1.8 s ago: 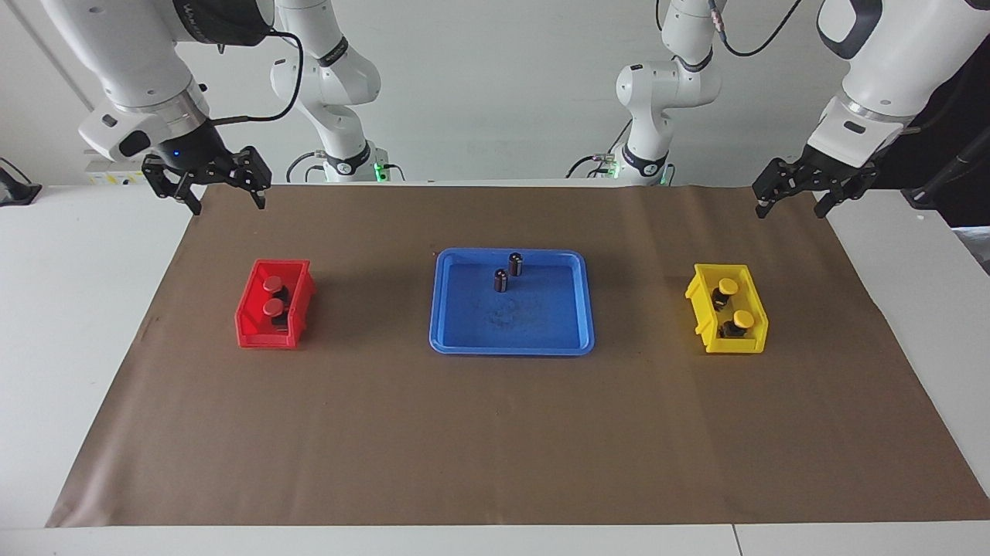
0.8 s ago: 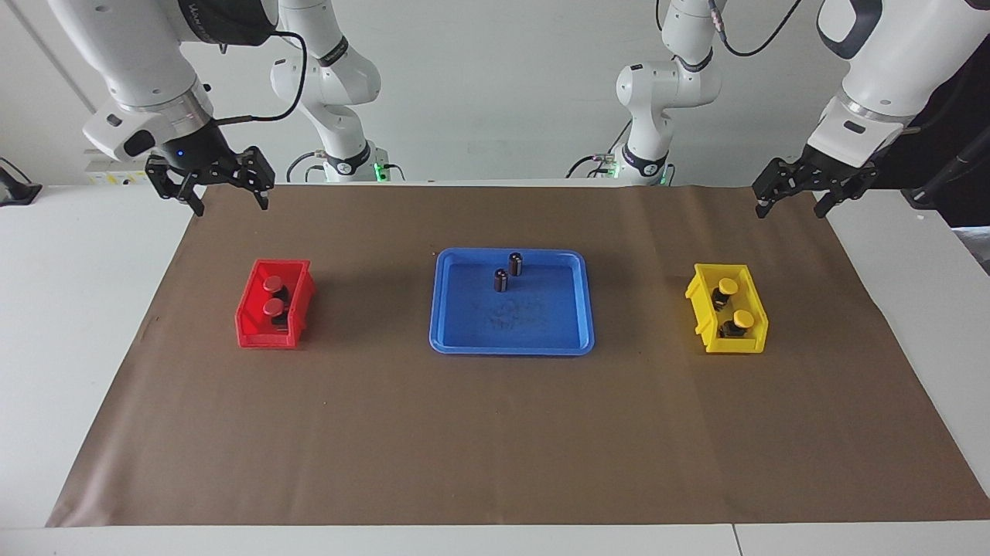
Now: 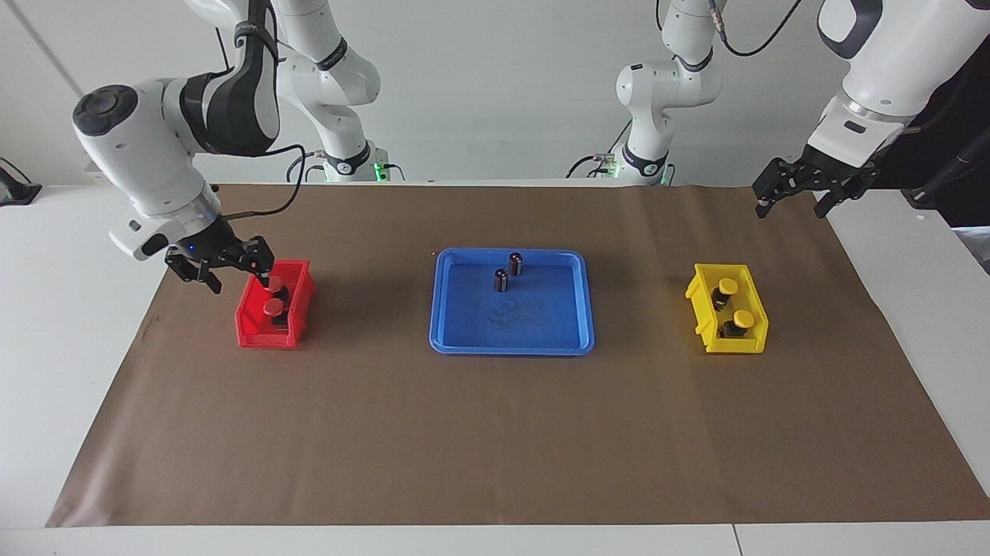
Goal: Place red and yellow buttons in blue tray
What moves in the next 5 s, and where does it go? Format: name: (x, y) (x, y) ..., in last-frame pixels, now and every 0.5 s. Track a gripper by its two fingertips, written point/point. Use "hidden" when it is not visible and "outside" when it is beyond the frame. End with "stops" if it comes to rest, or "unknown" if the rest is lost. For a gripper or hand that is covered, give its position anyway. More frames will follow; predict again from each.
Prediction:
red push button: (277, 312) (277, 312) (277, 312) (277, 312) (277, 312) (273, 312) (261, 288) (394, 285) (490, 300) (501, 307) (500, 309)
robot's left gripper: (763, 214)/(818, 214) (763, 214)/(818, 214) (762, 215)/(817, 214) (762, 215)/(817, 214) (769, 215)/(823, 213) (770, 214)/(824, 212) (766, 261)/(811, 258) (744, 333)/(774, 328) (741, 334)/(770, 329) (738, 333)/(766, 328) (732, 330)/(761, 326)
robot's right gripper: (219, 301)/(262, 296) (243, 320)/(281, 316) (248, 312)/(283, 308) (249, 311)/(282, 307) (253, 312)/(285, 308) (260, 312)/(280, 309) (237, 290)/(258, 285) (385, 278)/(408, 277) (489, 297)/(508, 299) (488, 304)/(509, 306) (430, 289)/(478, 294)

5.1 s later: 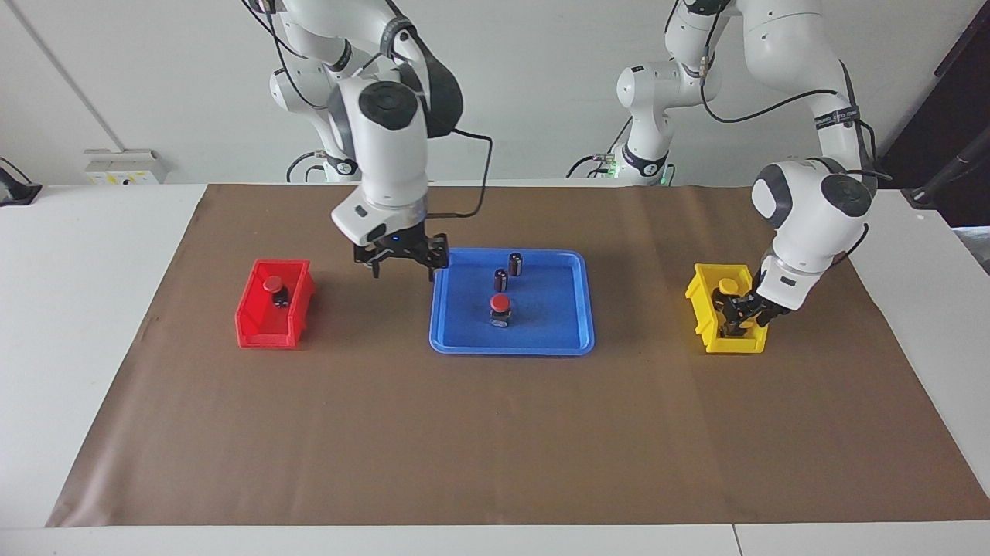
red push button: (277, 290) (277, 290) (277, 290) (277, 290) (277, 290) (264, 274) (421, 289) (448, 310) (458, 320) stops
yellow push button: (736, 324) (743, 323) (650, 310) (534, 298) (532, 309) stops
yellow push button: (724, 293) (724, 293) (724, 293) (724, 293) (724, 293) (724, 293) (724, 293) (724, 293) (724, 293) (724, 293) (745, 295)
robot's left gripper: (732, 330)/(760, 326) (742, 328)/(759, 325) (668, 311)/(685, 305) (528, 300)/(545, 294) (527, 317)/(546, 309) (592, 285)/(637, 275) (761, 230)/(814, 231) (730, 284)/(764, 284) (719, 289)/(750, 289) (714, 290)/(741, 290) (740, 292)/(759, 292)
robot's right gripper: (384, 276)/(434, 280) (250, 258)/(294, 253) (252, 278)/(284, 273) (257, 290)/(287, 284) (266, 290)/(289, 285) (254, 273)/(274, 268) (411, 285)/(432, 284) (452, 310)/(470, 310) (440, 313)/(474, 313) (344, 263)/(395, 269) (202, 200)/(260, 202)

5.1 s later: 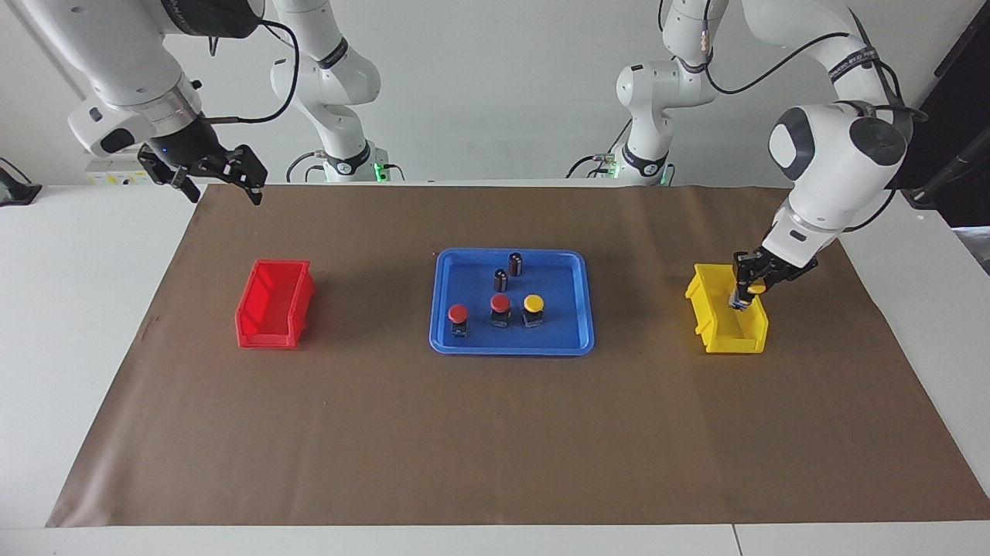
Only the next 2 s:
yellow push button: (747, 295) (628, 304) (573, 308) stops
robot's left gripper: (742, 290)/(762, 289) (598, 299)/(616, 295) (567, 308)/(584, 304) (565, 296)/(606, 286) (674, 270)/(724, 264)

